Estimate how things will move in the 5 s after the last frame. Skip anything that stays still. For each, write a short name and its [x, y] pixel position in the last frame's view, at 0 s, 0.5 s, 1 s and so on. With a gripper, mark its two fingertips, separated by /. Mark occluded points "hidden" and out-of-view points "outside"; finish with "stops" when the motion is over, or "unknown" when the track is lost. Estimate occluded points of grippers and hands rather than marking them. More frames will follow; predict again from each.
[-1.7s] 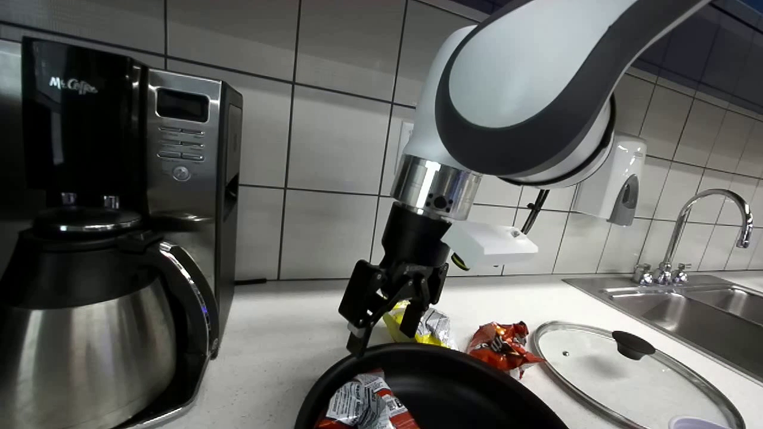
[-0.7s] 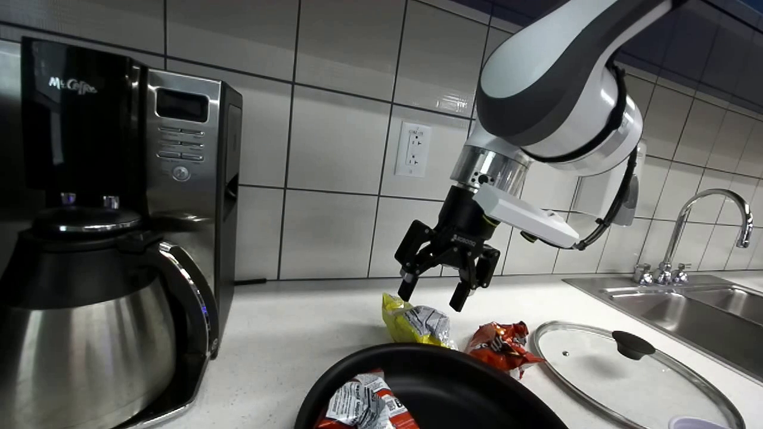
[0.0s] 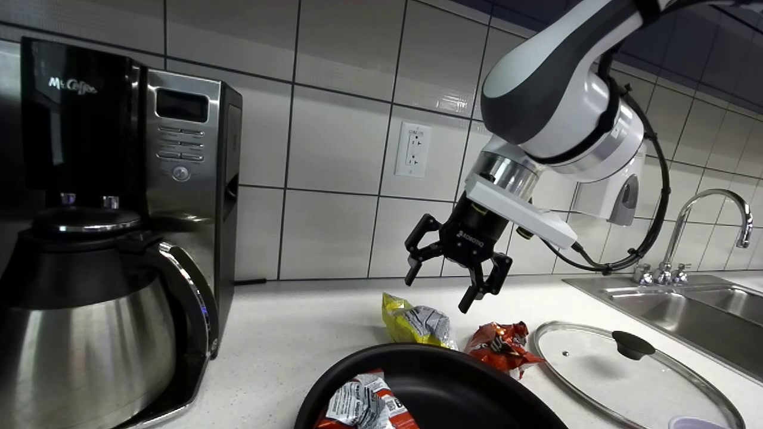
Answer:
yellow chip bag: [418, 325] [418, 325] [418, 325] [418, 325] [418, 325] [418, 325] [413, 321] [404, 304] [405, 303] [416, 318] [428, 336]
gripper: [459, 310]/[410, 286] [450, 318]/[401, 290] [445, 324]/[398, 295] [444, 328]/[398, 298] [428, 326]/[406, 312] [417, 319]/[416, 319] [412, 315]/[411, 315] [402, 292]/[401, 291] [398, 279]/[397, 279] [410, 293]/[410, 293] [441, 328]/[441, 328]

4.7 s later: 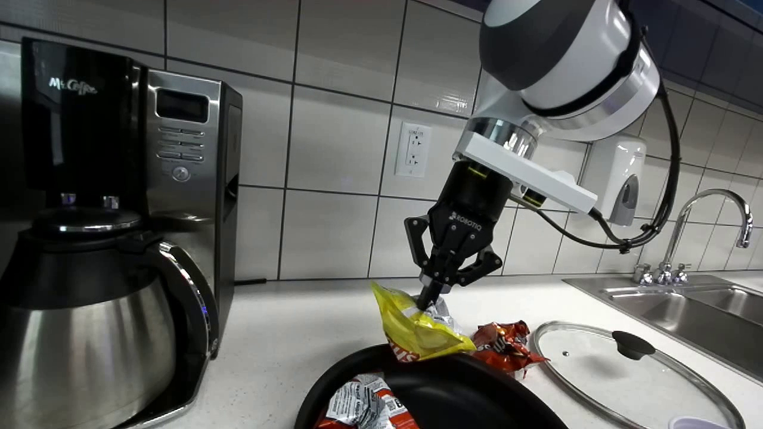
yellow chip bag: [421, 325] [434, 346] [446, 367] [458, 388] [457, 399] stops
gripper: [424, 309]/[423, 308] [451, 339]/[450, 339] [458, 354]/[458, 354] [463, 385]/[462, 385] [472, 415]/[471, 415] [477, 408]/[476, 408] [477, 402]/[472, 401] [494, 397]/[451, 389] [504, 372]/[441, 360] [525, 352]/[470, 349] [538, 339]/[489, 345]

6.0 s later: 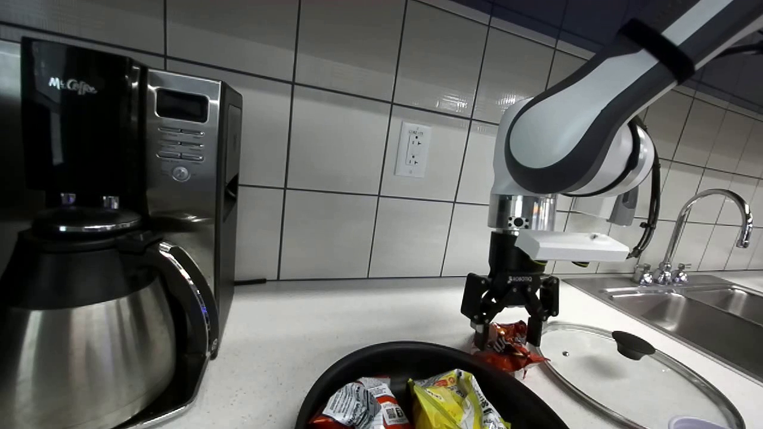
red chip bag: [508, 348] [505, 349] [501, 350] [497, 348] [486, 331] [476, 309] [460, 294] [446, 304] [448, 324] [461, 355] [472, 392]
gripper: [530, 343]/[484, 350] [521, 351]/[490, 355] [505, 354]/[502, 354] [503, 351]/[502, 351] [498, 329]/[497, 329] [486, 304]/[486, 304] [471, 289]/[470, 289] [455, 296]/[455, 297] [463, 315]/[463, 315] [486, 345]/[486, 345] [513, 393]/[513, 394]

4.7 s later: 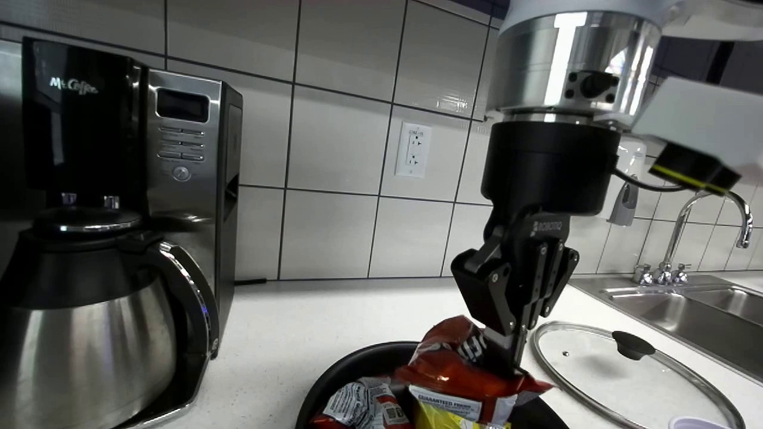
yellow chip bag: [457, 403] [457, 403] [454, 403] [451, 404] [447, 404] [442, 402] [439, 401] stops
red chip bag: [467, 373] [476, 409] [484, 413] [485, 415] [475, 419] [470, 424] [467, 424] [464, 423] [467, 422] [476, 420] [479, 417]
gripper: [498, 366]/[497, 366] [525, 417]/[524, 417] outside outside outside outside outside outside outside outside outside

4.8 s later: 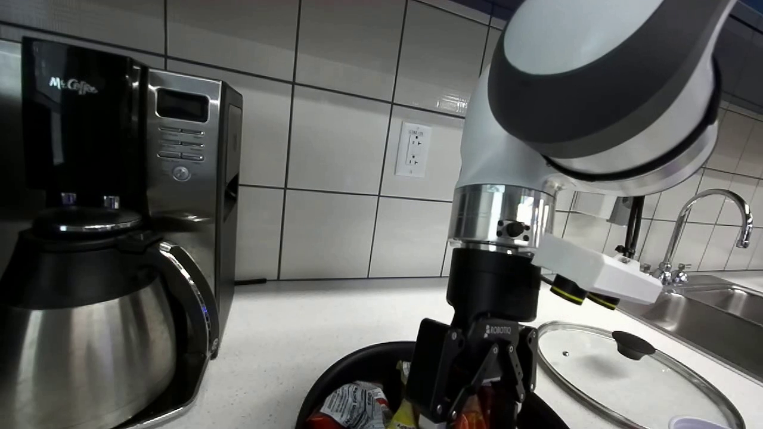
red chip bag: [479, 417] [481, 417] [491, 417] [498, 417] [500, 415] [514, 416] stops
gripper: outside outside [503, 425]/outside [498, 406]/outside [493, 383]/[436, 408] [502, 343]/[448, 357] [526, 314]/[474, 321] [559, 301]/[509, 303] [603, 295]/[552, 294] [653, 299]/[598, 294] [687, 308]/[629, 299]

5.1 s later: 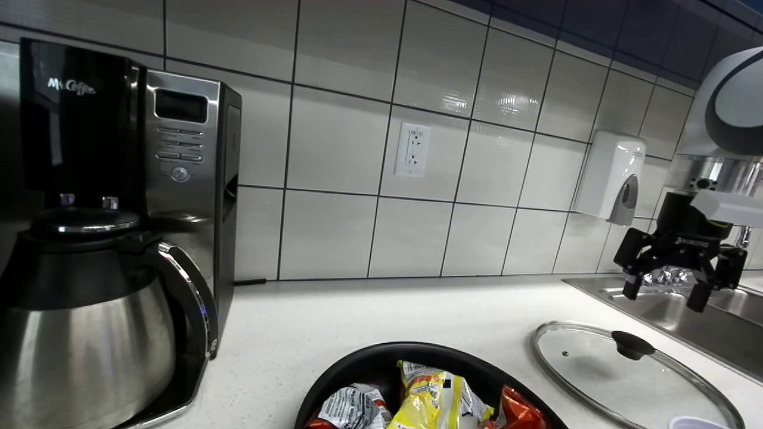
glass lid with black knob: [637, 379] [637, 379] [637, 379] [637, 379] [637, 379] [634, 378] [624, 371] [598, 348] [572, 328] [544, 318] [515, 309]
gripper: [690, 309]/[632, 299] [682, 318]/[626, 308] [675, 338]/[620, 329] [667, 351]/[613, 343] [653, 352]/[608, 346] [646, 353]/[610, 348] [635, 344]/[601, 340] [615, 323]/[582, 319] [587, 302]/[556, 300] [557, 289]/[528, 289] [528, 278]/[498, 279]

